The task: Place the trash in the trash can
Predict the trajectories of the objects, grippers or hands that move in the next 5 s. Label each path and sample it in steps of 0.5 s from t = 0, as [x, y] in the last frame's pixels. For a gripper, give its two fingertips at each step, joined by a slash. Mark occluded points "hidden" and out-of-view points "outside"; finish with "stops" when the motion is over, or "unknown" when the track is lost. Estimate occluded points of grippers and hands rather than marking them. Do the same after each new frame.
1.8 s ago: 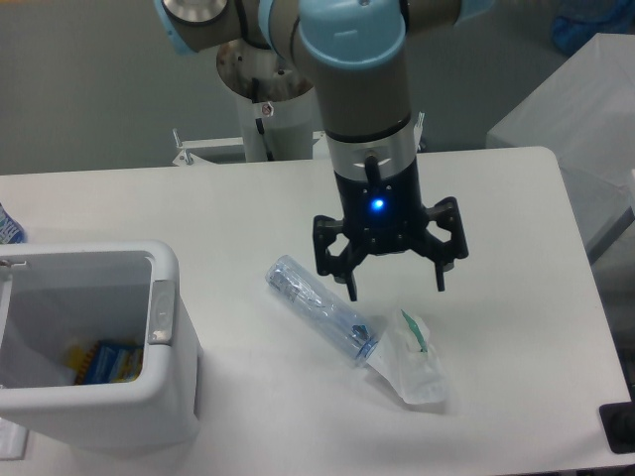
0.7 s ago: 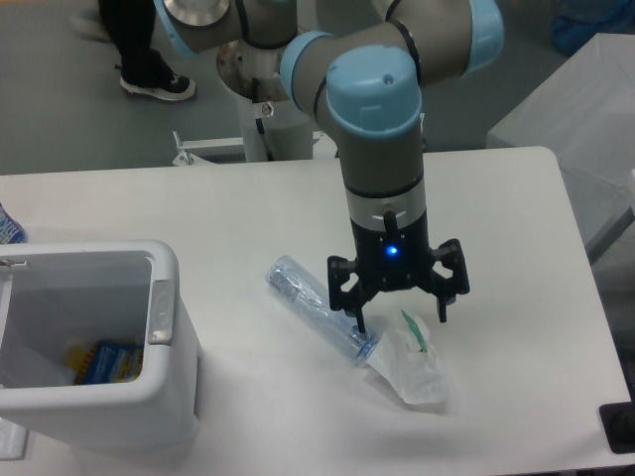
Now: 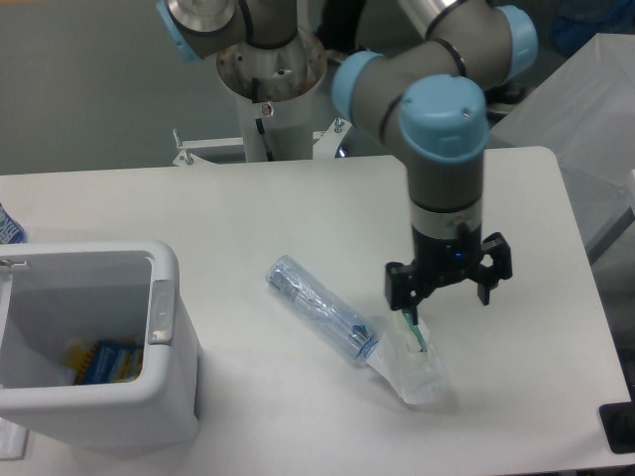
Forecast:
white plastic wrapper: [410, 361] [410, 361] [410, 361] [410, 362] [411, 364] [411, 367] [453, 384] [335, 366] [217, 349] [99, 331] [55, 336]
gripper: [482, 298]/[417, 316] [467, 312]/[413, 328] [455, 320]/[404, 335] [448, 328]/[405, 340] [435, 333]/[415, 339] [431, 339]/[424, 341] [470, 349]/[462, 352] [477, 331]/[468, 334] [323, 305]/[309, 305] [120, 297]/[105, 293] [72, 303]/[45, 294]

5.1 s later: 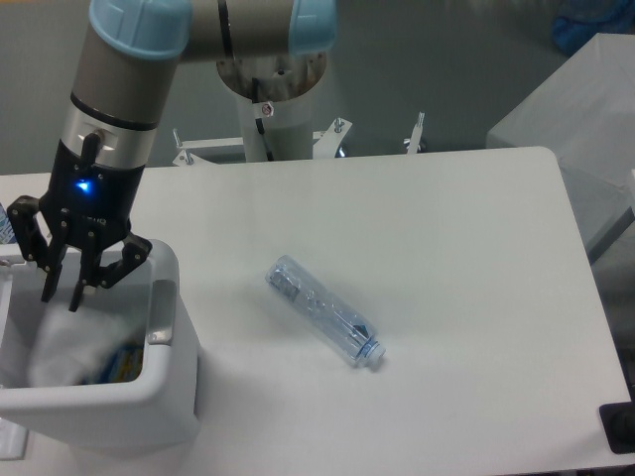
white plastic wrapper: [77, 347] [102, 355] stops
gripper: [85, 306]/[34, 289] [138, 316]/[59, 296] [322, 320]/[257, 332] [375, 323]/[327, 350] [394, 332]/[354, 364] [412, 346]/[374, 380] [408, 348]/[372, 380] [401, 353]/[375, 375] [394, 350]/[373, 369] [387, 355]/[373, 367] [391, 360]/[382, 368]

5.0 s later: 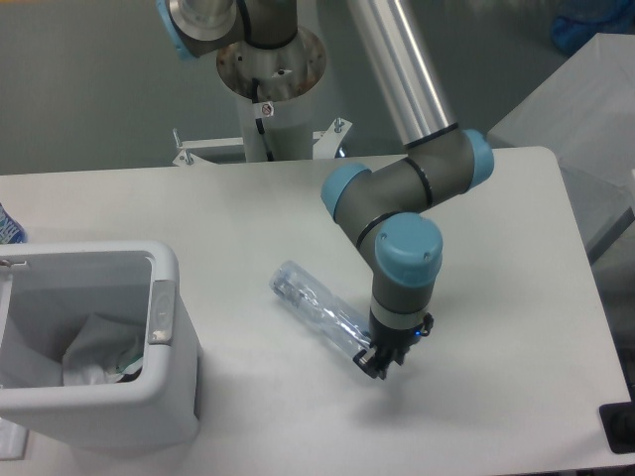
clear plastic bottle: [328, 314] [337, 320] [345, 326] [260, 296] [171, 274] [107, 293] [87, 316] [91, 321] [85, 332] [77, 344] [71, 352]
gripper: [391, 360]/[382, 368] [440, 412]/[428, 420] [437, 357]/[419, 364] [326, 303]/[301, 307] [221, 298]/[193, 299] [121, 334]/[91, 333] [98, 362]/[66, 362] [109, 362]/[69, 361] [127, 359]/[53, 356] [169, 356]/[68, 350] [338, 339]/[253, 337]

